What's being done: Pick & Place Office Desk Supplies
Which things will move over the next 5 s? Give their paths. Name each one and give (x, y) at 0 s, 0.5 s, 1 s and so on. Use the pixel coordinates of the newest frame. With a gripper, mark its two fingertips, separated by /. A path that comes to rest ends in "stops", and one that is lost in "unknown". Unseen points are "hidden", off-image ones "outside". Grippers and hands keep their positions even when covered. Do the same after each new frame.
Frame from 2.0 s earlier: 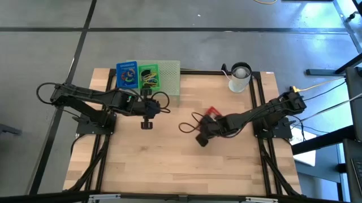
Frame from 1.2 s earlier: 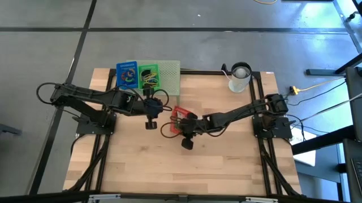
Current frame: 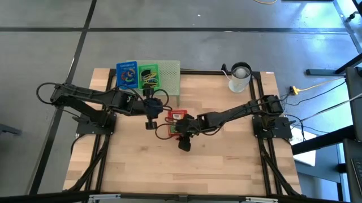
red plastic basket with supplies: (178, 123) (178, 123) (178, 123) (178, 123) (178, 123) (178, 123) (179, 125) (181, 129) (183, 129) (182, 106) (180, 89)
robot's left gripper: (162, 106)/(163, 111) (162, 108)/(163, 114) (164, 109)/(165, 114) (175, 118)/(176, 123) (179, 131)/(179, 137) (179, 135)/(178, 140) (178, 139)/(178, 140) (179, 142)/(179, 142) (180, 145)/(180, 145) (180, 125)/(180, 125) (177, 100)/(177, 100)
robot's right gripper: (176, 139)/(178, 133) (194, 136)/(193, 129) (211, 129)/(211, 122) (218, 121)/(220, 114) (221, 110)/(225, 104) (220, 124)/(221, 118) (220, 128)/(220, 121) stops

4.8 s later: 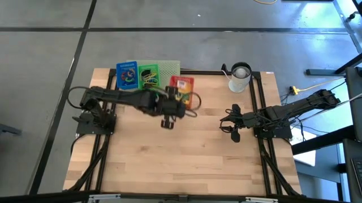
red plastic basket with supplies: (181, 92) (179, 83) (177, 79) (175, 79) (173, 78) (172, 77) stops
robot's left gripper: (178, 107)/(178, 107) (175, 93)/(175, 93) (172, 92)/(172, 92) (172, 90)/(172, 91) (171, 92)/(171, 92) (170, 89)/(170, 89) (170, 88)/(170, 89) (169, 85)/(169, 89) (167, 82)/(167, 88) (165, 86)/(166, 93) (156, 105)/(157, 111)

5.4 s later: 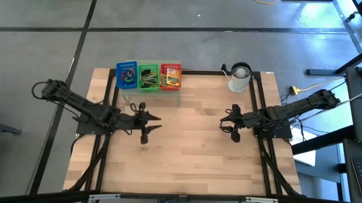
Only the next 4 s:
robot's left gripper: (161, 119)/(162, 125) (153, 111)/(155, 116) (148, 110)/(150, 115) (143, 102)/(145, 106) stops
robot's right gripper: (220, 128)/(220, 121) (220, 128)/(220, 121) (220, 128)/(220, 121) (220, 128)/(220, 121) (220, 128)/(220, 121) (220, 127)/(221, 120) (224, 111)/(225, 105) (231, 95)/(235, 91) (233, 94)/(237, 89)

